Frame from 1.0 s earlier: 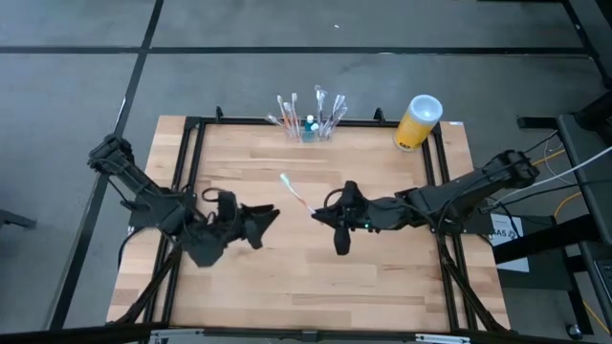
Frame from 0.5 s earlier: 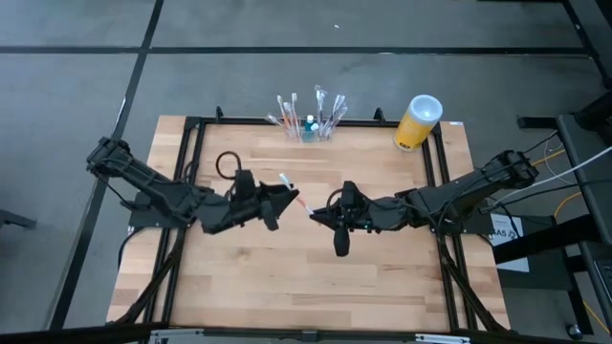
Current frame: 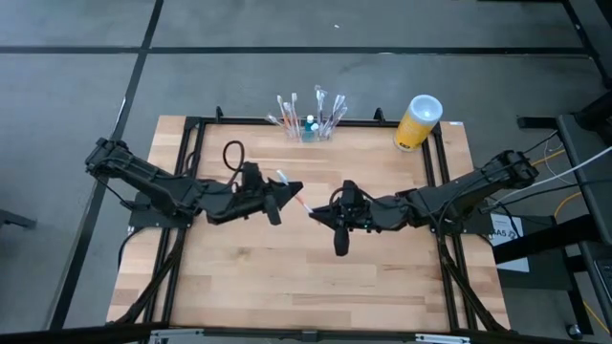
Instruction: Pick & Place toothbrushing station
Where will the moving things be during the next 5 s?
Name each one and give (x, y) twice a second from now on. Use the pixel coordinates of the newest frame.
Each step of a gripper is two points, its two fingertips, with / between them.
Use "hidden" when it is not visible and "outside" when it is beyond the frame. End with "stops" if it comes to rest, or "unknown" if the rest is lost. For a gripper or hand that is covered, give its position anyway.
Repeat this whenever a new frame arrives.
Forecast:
orange and white toothbrush: (295, 193) (279, 169) (273, 145) (282, 121) (288, 118) (293, 127) (298, 132) stops
robot's left gripper: (303, 185)/(303, 185) (286, 165)/(286, 165) (276, 126)/(277, 126) (292, 92)/(292, 92) (289, 96)/(290, 96) (299, 106)/(299, 106) (295, 119)/(297, 120) (291, 92)/(300, 100) (243, 104)/(247, 113) (252, 147)/(254, 159) (247, 150)/(248, 163)
robot's right gripper: (310, 214)/(310, 213) (308, 196)/(309, 190) (313, 182)/(317, 172) (331, 188)/(334, 181) (350, 198)/(354, 191) (357, 200)/(361, 194) (369, 205)/(373, 199) (368, 218)/(371, 210) (394, 199)/(395, 191) (391, 212)/(389, 205) (383, 213)/(381, 205)

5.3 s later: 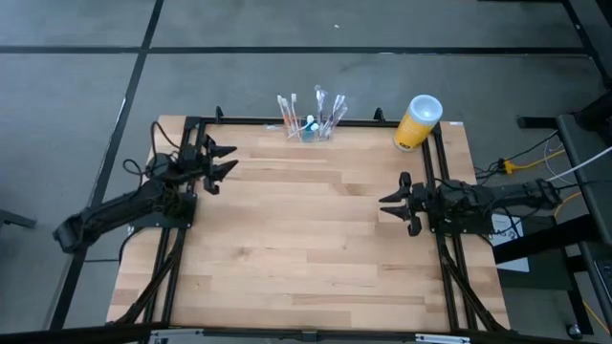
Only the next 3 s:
robot's left gripper: (238, 149)/(239, 161) (244, 167)/(245, 179) (245, 173)/(248, 182) (248, 189)/(248, 191) stops
robot's right gripper: (380, 209)/(379, 202) (381, 204)/(381, 197) (382, 188)/(383, 181) stops

